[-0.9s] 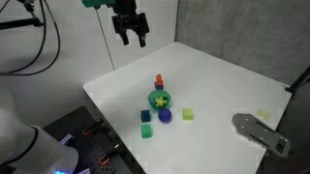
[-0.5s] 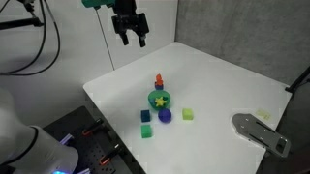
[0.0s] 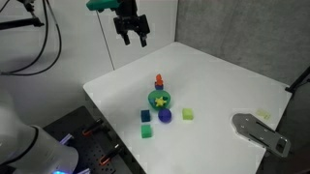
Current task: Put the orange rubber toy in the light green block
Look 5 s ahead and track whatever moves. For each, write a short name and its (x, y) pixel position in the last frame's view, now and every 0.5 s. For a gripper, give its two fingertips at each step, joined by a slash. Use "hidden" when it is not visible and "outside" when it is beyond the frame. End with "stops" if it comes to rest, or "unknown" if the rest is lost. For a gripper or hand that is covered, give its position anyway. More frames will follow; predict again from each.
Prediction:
orange rubber toy: (159, 80) (159, 80) (159, 80) (159, 80) (159, 80) (159, 80) (159, 80) (159, 80) (163, 77) (168, 72) (172, 67)
gripper: (143, 47)/(128, 45) (146, 47)/(132, 44) (151, 48)/(138, 45) (155, 54)/(143, 51) (158, 61)/(147, 57) (162, 69)/(151, 66) (164, 75)/(154, 73) (163, 77)/(153, 74) (160, 77)/(156, 76) (162, 70)/(160, 69) (172, 63)/(170, 63)

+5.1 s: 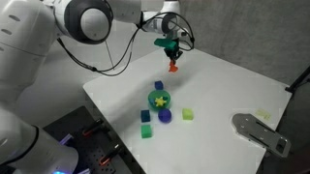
orange rubber toy: (173, 67) (177, 73) (182, 83) (187, 95) (188, 103) (188, 109) stops
gripper: (174, 64)/(172, 63) (180, 69)/(178, 68) (184, 80)/(183, 79) (190, 92)/(189, 91) (190, 101)/(189, 100) (191, 107)/(190, 105) (191, 105)/(190, 104) (191, 107)/(189, 104) (194, 102)/(187, 95) (191, 88)/(181, 80) (176, 83)/(165, 75)

